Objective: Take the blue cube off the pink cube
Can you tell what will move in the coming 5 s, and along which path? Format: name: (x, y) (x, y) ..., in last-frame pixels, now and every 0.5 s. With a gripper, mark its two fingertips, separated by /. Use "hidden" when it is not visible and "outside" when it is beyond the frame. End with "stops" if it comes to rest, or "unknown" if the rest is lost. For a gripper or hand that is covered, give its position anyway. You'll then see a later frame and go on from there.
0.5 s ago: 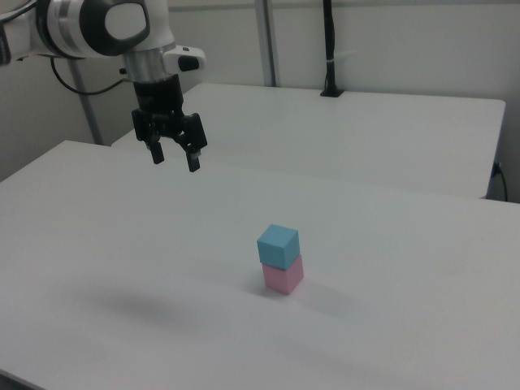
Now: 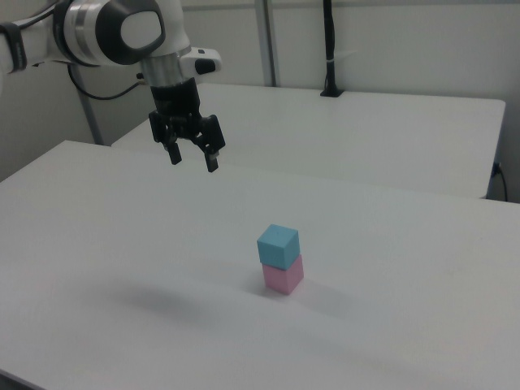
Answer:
blue cube: (279, 246) (279, 246) (279, 246) (279, 246) (279, 246) (285, 247) (295, 248) (311, 263) (332, 298) (353, 333) (366, 355)
gripper: (208, 169)/(175, 162) (209, 169)/(176, 162) (253, 182)/(220, 174) (293, 224)/(256, 219) (293, 238)/(256, 233) (287, 247)/(261, 244) (286, 244)/(264, 242) (328, 267)/(301, 265) (371, 331)/(340, 332) (380, 351)/(344, 352) (354, 294)/(306, 284)

